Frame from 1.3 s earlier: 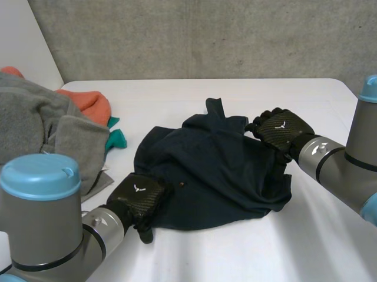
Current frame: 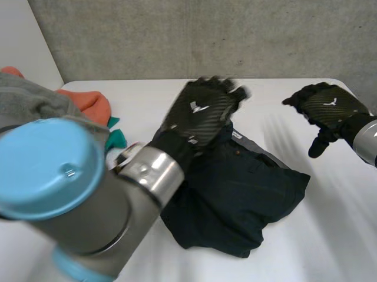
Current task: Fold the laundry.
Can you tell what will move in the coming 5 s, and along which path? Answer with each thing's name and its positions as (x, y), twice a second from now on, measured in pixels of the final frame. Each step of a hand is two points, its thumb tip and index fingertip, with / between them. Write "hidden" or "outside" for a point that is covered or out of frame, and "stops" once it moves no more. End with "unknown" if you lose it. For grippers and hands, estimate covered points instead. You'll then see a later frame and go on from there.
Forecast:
dark navy shorts: (227, 184) (226, 181) (205, 168) (188, 97) (188, 109) (189, 147) (189, 150) (185, 145) (180, 139) (176, 133) (182, 77)
left black-gloved robot hand: (207, 148)/(247, 92) (183, 227)/(201, 185) (155, 158)/(165, 132) outside (139, 163)/(145, 142) (139, 178)/(147, 155) (139, 203)/(150, 179) (134, 184)/(145, 161) (128, 155)/(140, 133) (123, 125)/(134, 105) outside
right black-gloved robot hand: (312, 155)/(283, 102) (300, 185)/(263, 152) (292, 156)/(271, 133) outside (257, 172)/(244, 155) (256, 179)/(243, 161) (254, 190)/(240, 171) (262, 174)/(247, 155) (273, 150)/(257, 132) (283, 126)/(266, 109) outside

